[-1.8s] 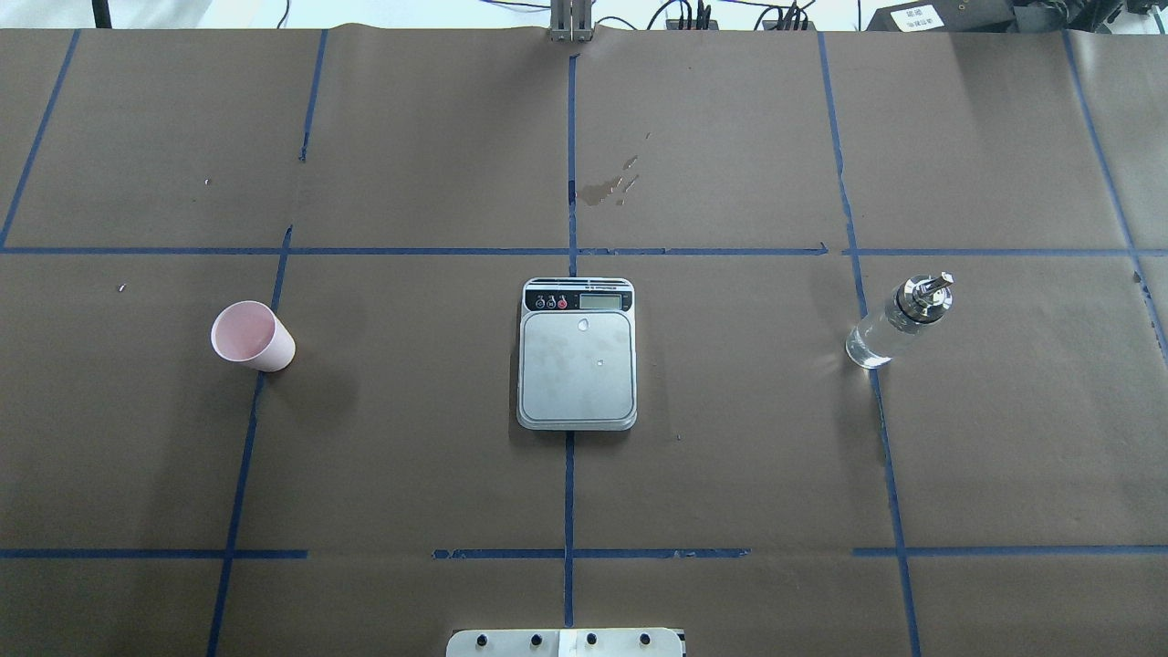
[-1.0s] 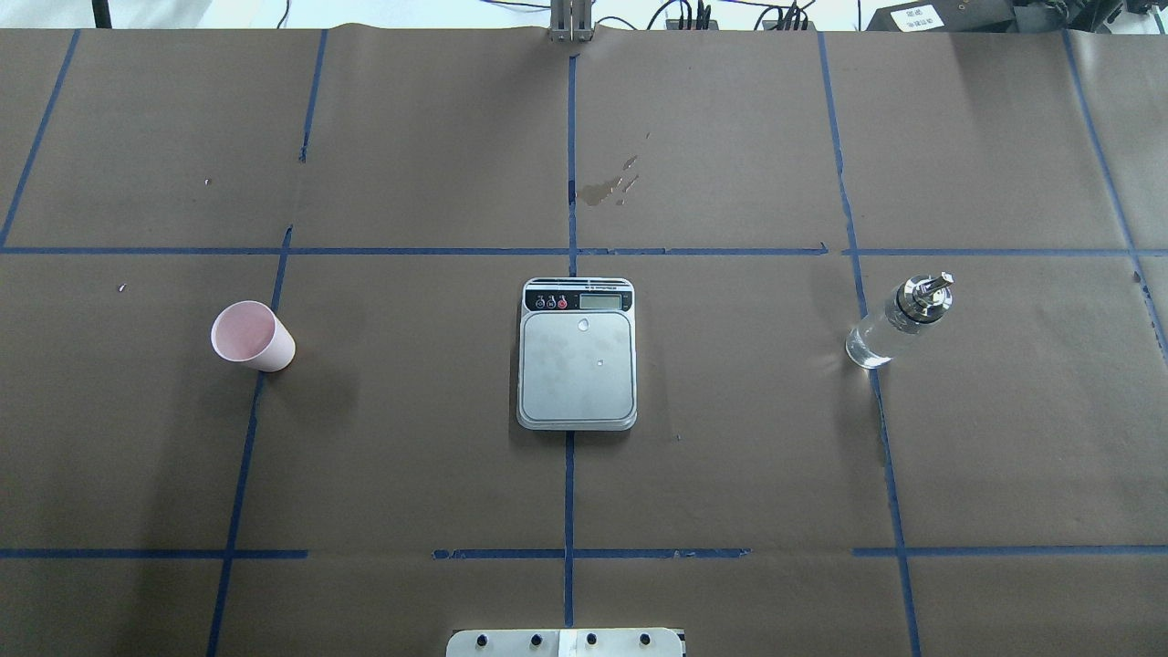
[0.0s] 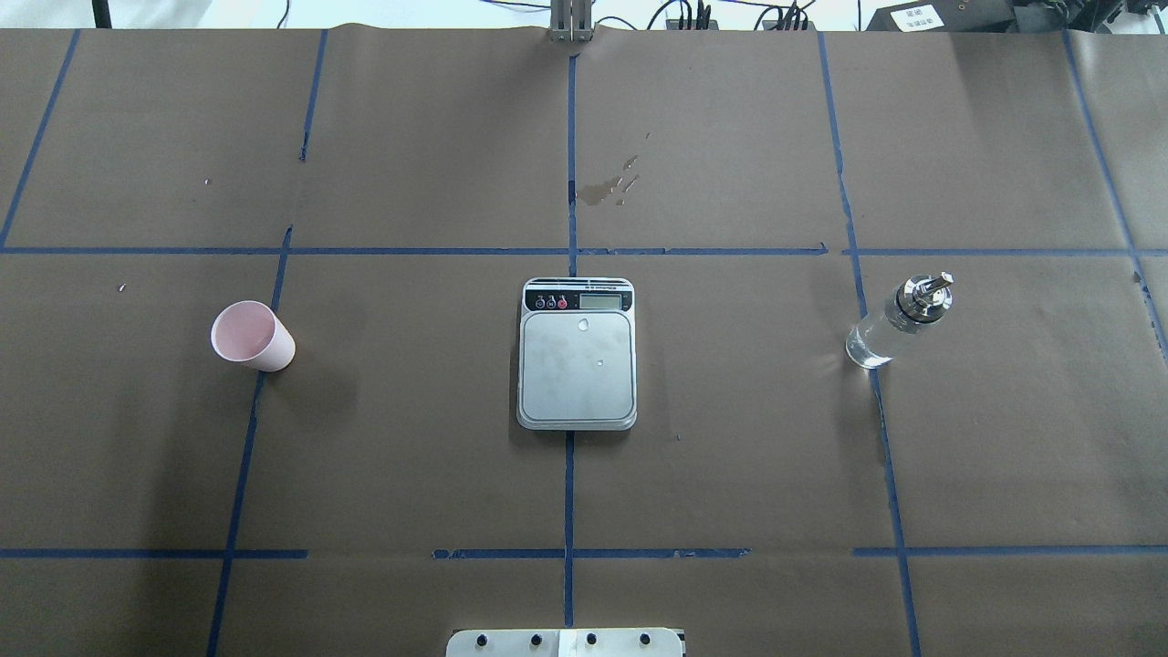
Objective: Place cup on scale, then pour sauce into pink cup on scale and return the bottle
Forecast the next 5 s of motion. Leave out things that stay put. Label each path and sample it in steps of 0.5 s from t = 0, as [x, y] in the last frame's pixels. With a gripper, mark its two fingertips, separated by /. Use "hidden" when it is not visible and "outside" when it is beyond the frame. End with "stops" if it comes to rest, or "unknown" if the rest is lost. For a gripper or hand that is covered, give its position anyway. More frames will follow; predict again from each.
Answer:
pink cup: [254, 338] [254, 338] [254, 338] [254, 338] [254, 338] [254, 338] [255, 338] [286, 318] [345, 287] [437, 279] [547, 307]
robot's left gripper: outside outside [55, 228]/[107, 250] [158, 289]/[217, 301] [207, 311]/[249, 314] [223, 324]/[259, 328] [238, 330]/[256, 333] [260, 319]/[262, 320] [339, 276]/[341, 276] [454, 273]/[456, 273] [524, 304]/[526, 304]

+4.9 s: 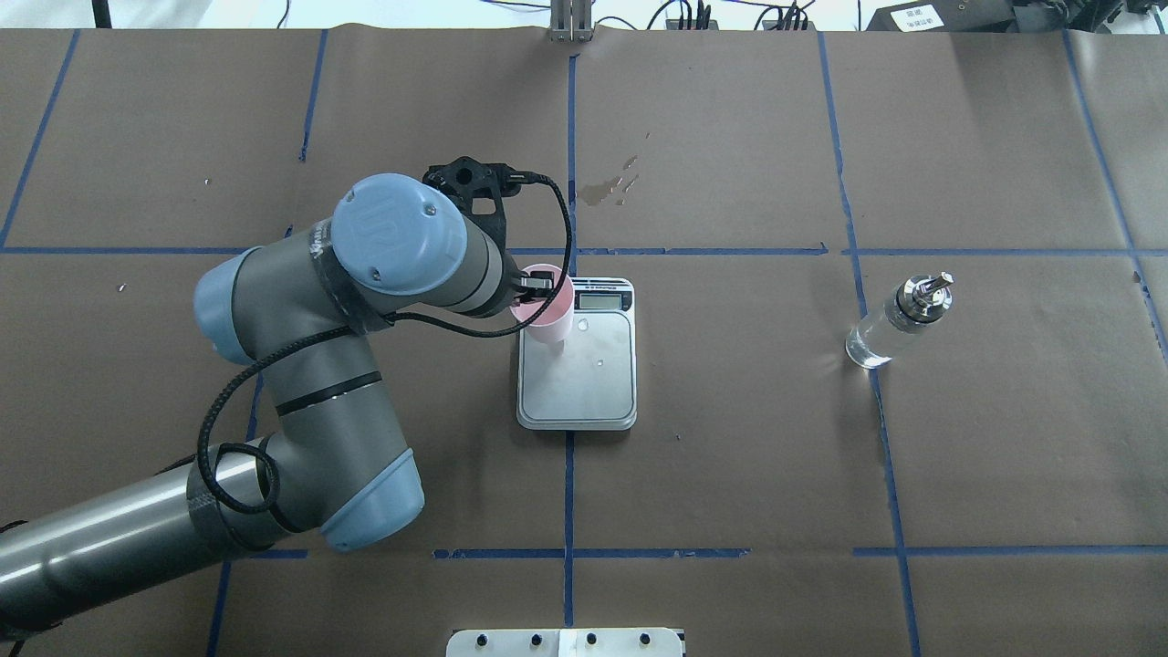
pink cup: [544, 303] [555, 319] [567, 336] stops
robot's left gripper: [515, 294]/[517, 294] [539, 325]/[541, 325] [543, 333]/[551, 333] [517, 329]/[567, 331] [441, 278]/[514, 291] [282, 212]/[355, 230] [96, 204]/[172, 208] outside outside stops
robot's right gripper: outside outside outside outside outside outside outside outside outside [1026, 283]/[1104, 283] [910, 352]/[986, 356]

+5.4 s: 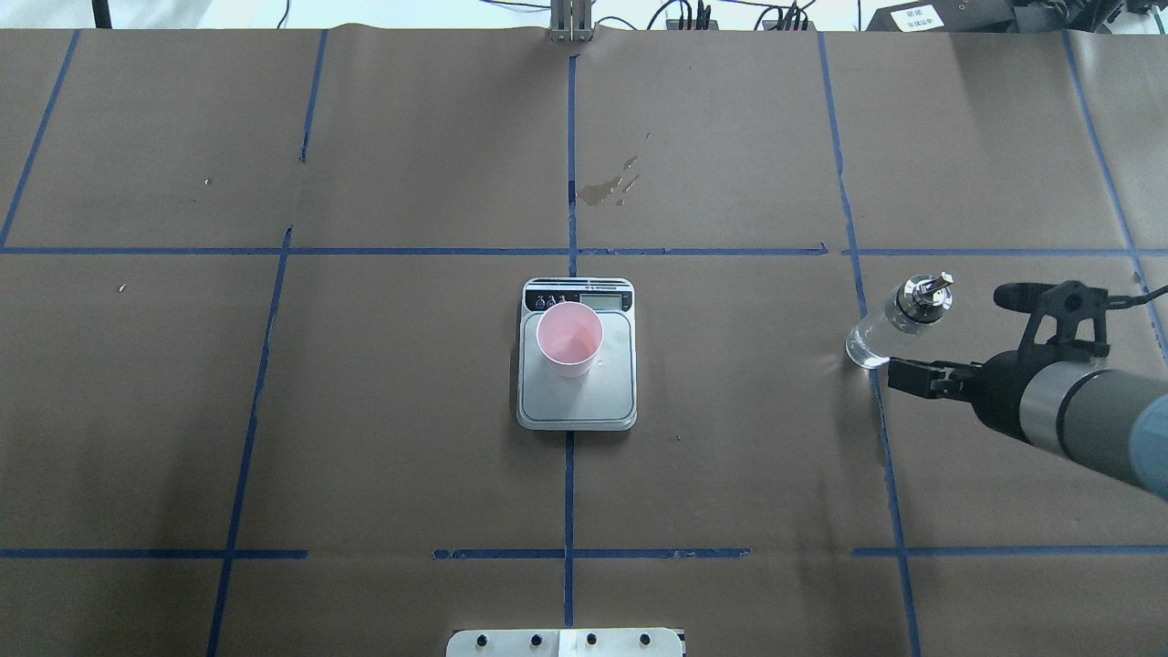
clear glass bottle with metal spout: [898, 323] [898, 323] [898, 323] [896, 322] [888, 318] [888, 313] [884, 299] [870, 283] [860, 277] [836, 275] [778, 274]
robot's right gripper: [864, 372]/[935, 373] [846, 352]/[915, 353] [857, 333]/[926, 333] [847, 316]/[916, 316] [846, 307]/[915, 308] [862, 293]/[913, 294] [859, 281]/[909, 282] [837, 265]/[891, 254] [830, 257]/[886, 241] [815, 260]/[869, 242] [750, 268]/[800, 245]

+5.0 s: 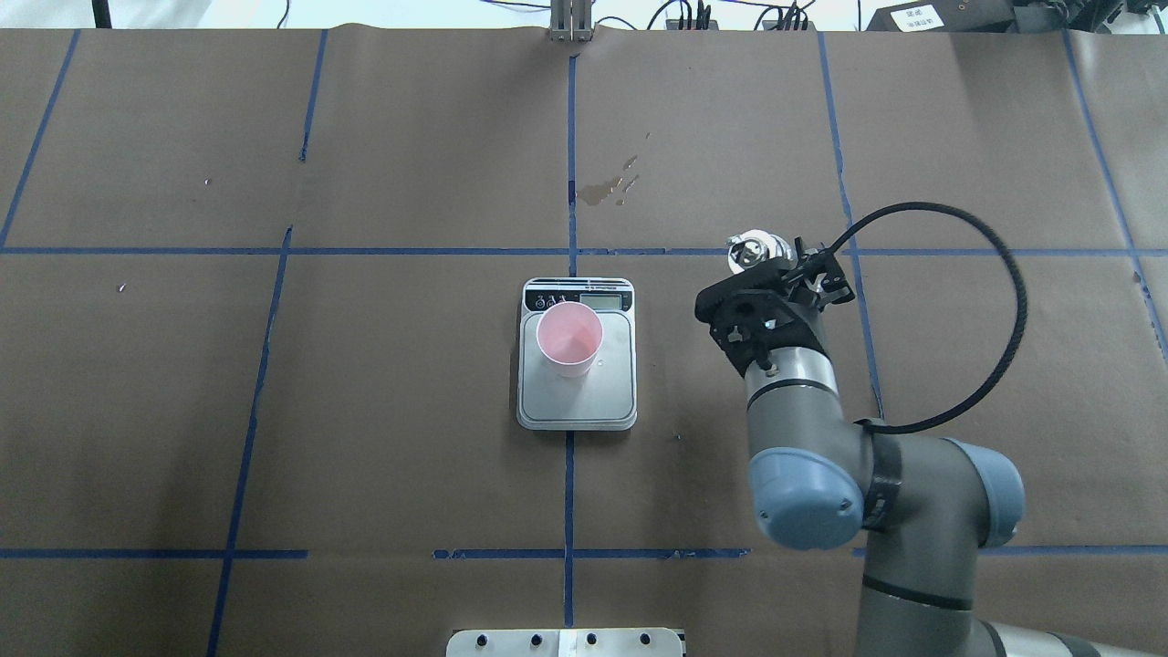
clear glass bottle with metal spout: [776, 274] [744, 290] [727, 286] [723, 275] [720, 271] [717, 265] stops
robot's right gripper: [748, 269]/[797, 246] [710, 289]/[748, 261] [698, 289]/[727, 260] [697, 277]/[718, 247] [698, 276]/[712, 248] [694, 268]/[701, 241] [689, 260]/[687, 233] stops

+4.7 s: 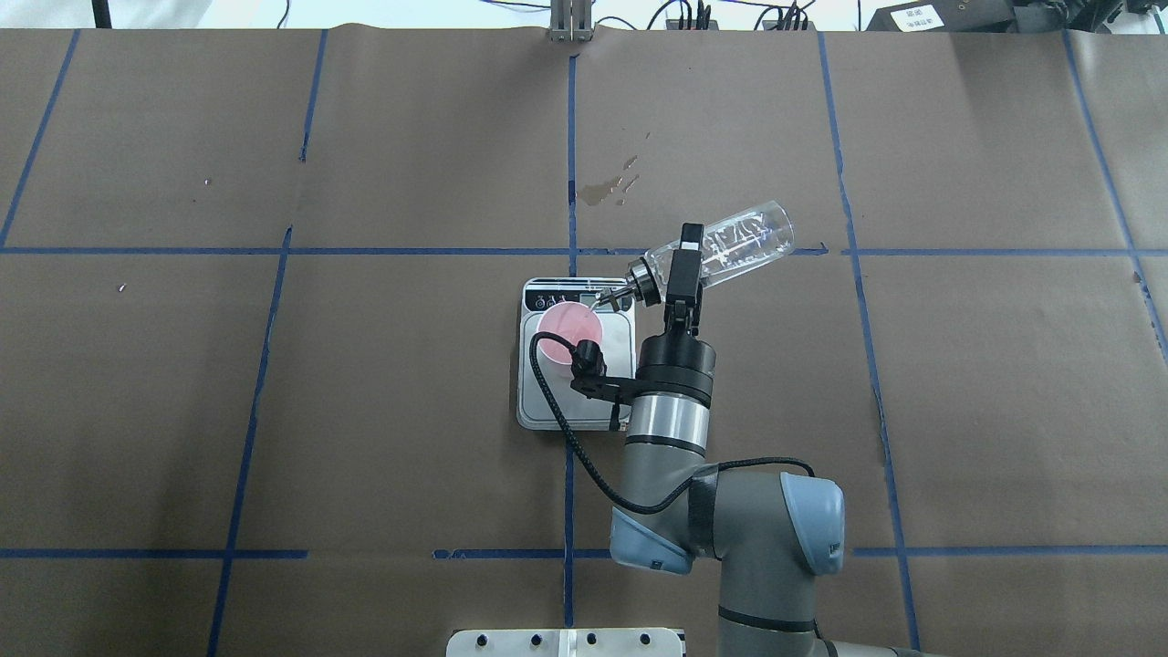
clear glass bottle with metal spout: [710, 254] [713, 262] [715, 273] [720, 288] [756, 300] [825, 303] [859, 312] [887, 321] stops
robot's right gripper: [691, 260]/[689, 232] [683, 264]/[700, 236] [687, 271]/[722, 245] [686, 284]/[731, 261] [717, 288]/[768, 273] [788, 287]/[840, 278] [838, 296]/[889, 293] [862, 299]/[912, 298] [862, 303]/[912, 304] stops

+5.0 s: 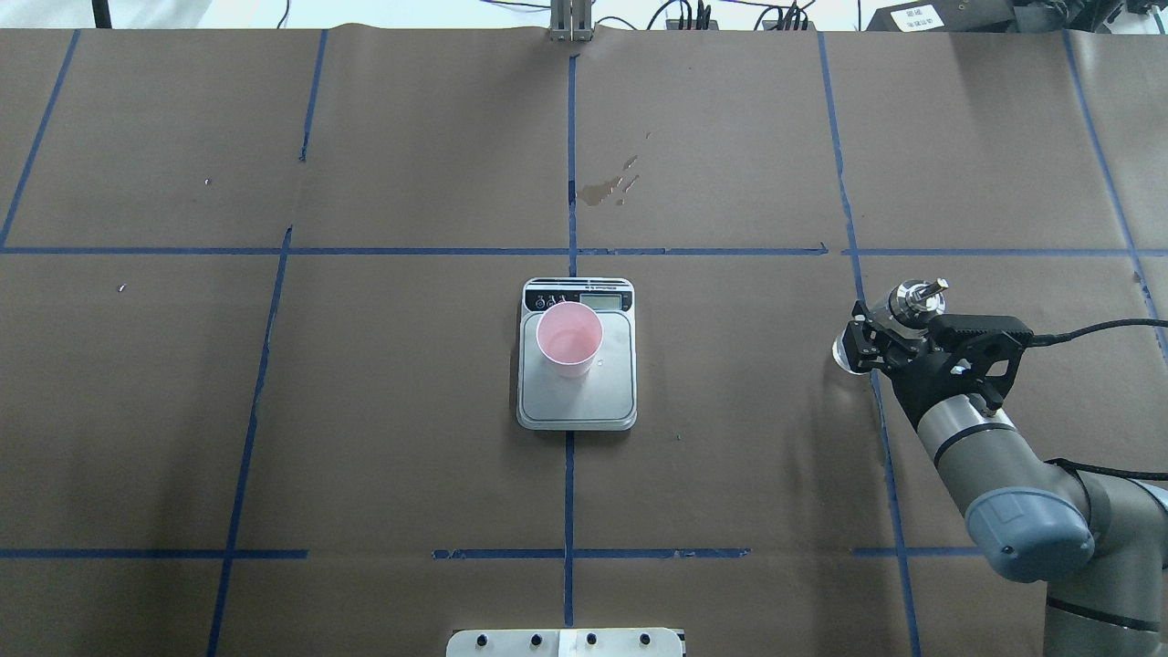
robot's right gripper: [858, 307]/[908, 307] [859, 307]/[908, 308] [857, 311]/[907, 313] [856, 314]/[906, 315] [857, 316]/[906, 317] [854, 320]/[912, 321] [845, 330]/[917, 330] [835, 351]/[906, 348] [831, 374]/[903, 369] [874, 398]/[947, 390] [928, 391]/[1002, 378]

